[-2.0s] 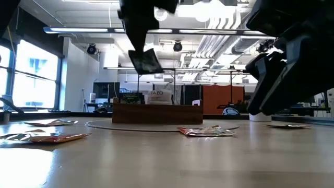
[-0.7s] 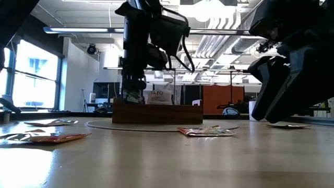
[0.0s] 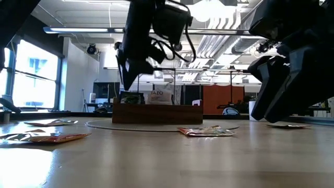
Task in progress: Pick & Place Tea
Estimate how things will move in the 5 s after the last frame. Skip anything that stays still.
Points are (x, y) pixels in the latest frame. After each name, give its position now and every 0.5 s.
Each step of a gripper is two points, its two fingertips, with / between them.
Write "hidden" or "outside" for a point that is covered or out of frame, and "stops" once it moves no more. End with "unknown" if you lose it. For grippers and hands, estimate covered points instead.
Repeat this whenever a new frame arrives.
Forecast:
yellow-orange tea packet: (288, 126) (288, 126) (288, 126) (288, 126) (288, 127) (286, 128) (285, 128) (288, 127) (280, 129) (258, 128) (255, 128)
robot's left gripper: (125, 85)/(127, 90) (123, 36)/(128, 38) (92, 37)/(100, 38) (105, 67)/(114, 64) (106, 67)/(114, 64) (106, 67)/(115, 64) (132, 54)/(141, 45) (141, 66)/(152, 57) (222, 92)/(235, 78) (225, 112)/(237, 100) (217, 127)/(228, 118)
robot's right gripper: (269, 121)/(257, 119) (252, 109)/(242, 106) (277, 74)/(268, 70) (272, 87)/(267, 86) (279, 123)/(279, 121) (260, 113)/(260, 115) (285, 106)/(285, 105) (298, 128)/(298, 128) (299, 132)/(299, 132) (284, 130)/(284, 130) (272, 125)/(272, 125)

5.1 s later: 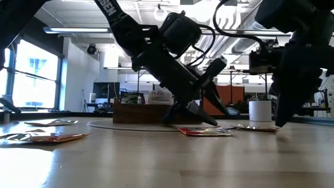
dark green tea packet: (132, 103) (133, 103) (136, 103) (136, 103) stops
yellow-orange tea packet: (255, 128) (253, 127) (255, 126) (255, 129) (255, 129) (255, 129) (253, 129) (252, 128) (244, 126) (202, 88) (192, 97)
orange tea packet: (206, 132) (207, 132) (210, 132) (210, 132) (211, 132) (211, 132) (214, 133) (217, 133) stops
wooden tea box: (158, 113) (159, 113) (163, 114) (163, 114) (164, 114) (164, 114) (166, 114) stops
round flat mat: (163, 125) (166, 125) (170, 125) (170, 125) (170, 125) (171, 125) (173, 126) stops
robot's left gripper: (218, 126)/(229, 117) (233, 130)/(245, 121) (243, 129)/(255, 120) (234, 127)/(241, 124) (236, 109)/(249, 103) (227, 130)/(242, 126) (235, 130)/(251, 125) (236, 130)/(241, 129) (230, 124)/(230, 124) (195, 79)/(195, 79) (186, 90)/(186, 90)
robot's right gripper: (279, 127)/(279, 127) (283, 138)/(283, 138) (281, 137)/(281, 137) (295, 137)/(295, 137) (292, 136)/(292, 136) (285, 133)/(285, 133) (265, 128)/(265, 128) (264, 128)/(264, 128) (261, 115)/(261, 115) (270, 109)/(270, 109) (270, 111)/(270, 111)

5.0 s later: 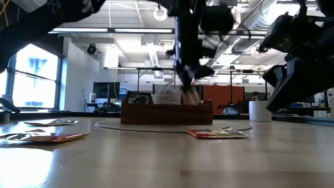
yellow-orange tea packet: (192, 97) (193, 105) (194, 109) (193, 109) (193, 110) (193, 110) (193, 110) hidden hidden (193, 110) hidden
orange tea packet: (218, 133) (218, 133) (218, 133) (218, 133) (218, 133) (218, 133) (218, 133) (218, 133) (228, 134) stops
robot's left gripper: (186, 90)/(186, 90) (188, 101)/(189, 102) (189, 97)/(194, 103) (167, 62)/(174, 66) outside outside (144, 69)/(156, 51) (179, 127)/(194, 116) (196, 132)/(214, 120) (190, 117)/(207, 105) (180, 114)/(198, 101)
robot's right gripper: (270, 111)/(270, 111) (269, 110)/(269, 110) (267, 108)/(266, 108) (267, 109)/(267, 109) (265, 103)/(264, 104) (283, 94)/(272, 98) (251, 121)/(248, 127) (232, 129)/(233, 135) (229, 130)/(230, 137) (242, 120)/(241, 128) (274, 123)/(277, 130)

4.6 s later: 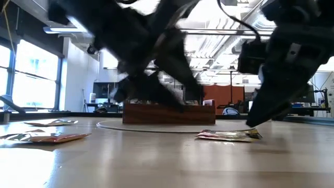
orange tea packet: (229, 135) (229, 135) (229, 135) (230, 135) (232, 134) (224, 134) (226, 131) (236, 127) (241, 119) (226, 94) (211, 69)
robot's left gripper: (185, 110)/(202, 97) (180, 115)/(198, 102) (191, 137)/(211, 125) (207, 131)/(227, 116) (224, 123)/(244, 107) (190, 111)/(211, 104) (181, 138)/(203, 136) (212, 135)/(234, 131) (211, 133)/(232, 130) (161, 74)/(176, 68) (160, 53)/(174, 45)
robot's right gripper: (250, 120)/(249, 127) (277, 129)/(281, 137) (259, 128)/(265, 137) (255, 126)/(261, 136) (247, 126)/(253, 136) (244, 125)/(250, 134) (234, 124)/(241, 132) (236, 125)/(242, 134) (231, 117)/(233, 123) (223, 77)/(223, 78) (207, 48)/(207, 48)

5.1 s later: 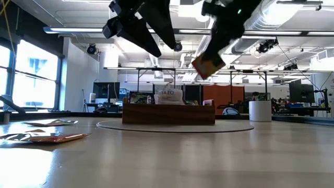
orange tea packet: (208, 64) (201, 94) (196, 99) (196, 100) (195, 100) (196, 104) (197, 111) stops
robot's left gripper: (161, 54)/(175, 46) (158, 57)/(172, 49) (154, 59)/(167, 52) (138, 66)/(151, 62) (125, 69)/(138, 65) (124, 65)/(137, 62) (113, 66)/(125, 63) (24, 31)/(37, 26) outside/(8, 82) (10, 135)/(28, 116) (10, 134)/(25, 114)
robot's right gripper: (204, 58)/(204, 58) (198, 92)/(198, 92) (196, 94)/(193, 91) (201, 82)/(197, 77) (203, 73)/(202, 72) (187, 102)/(187, 102) (194, 87)/(194, 87) (219, 29)/(219, 29) (226, 51)/(226, 51) (159, 92)/(159, 92) (84, 145)/(84, 145)

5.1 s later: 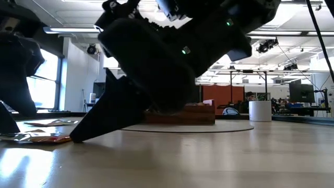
orange tea packet: (40, 137) (35, 131) (50, 125) (102, 94) (178, 59) (195, 75) (194, 89) (193, 103) (194, 110) stops
robot's left gripper: (12, 137)/(30, 118) (23, 144)/(46, 124) (37, 134)/(43, 127) (121, 71)/(121, 70) (185, 50)/(185, 50) (197, 78)/(197, 78) (190, 95)/(190, 95) (189, 100)/(192, 100) (192, 73)/(198, 68) (146, 44)/(151, 41) (83, 79)/(86, 80)
robot's right gripper: (80, 143)/(80, 143) (76, 137)/(76, 137) (77, 137)/(77, 137) (175, 62)/(175, 62) (262, 4)/(262, 4) (292, 73)/(292, 73) (319, 88)/(318, 88) (315, 82)/(314, 82) (301, 76)/(299, 76) (292, 72)/(291, 73) (323, 99)/(321, 99)

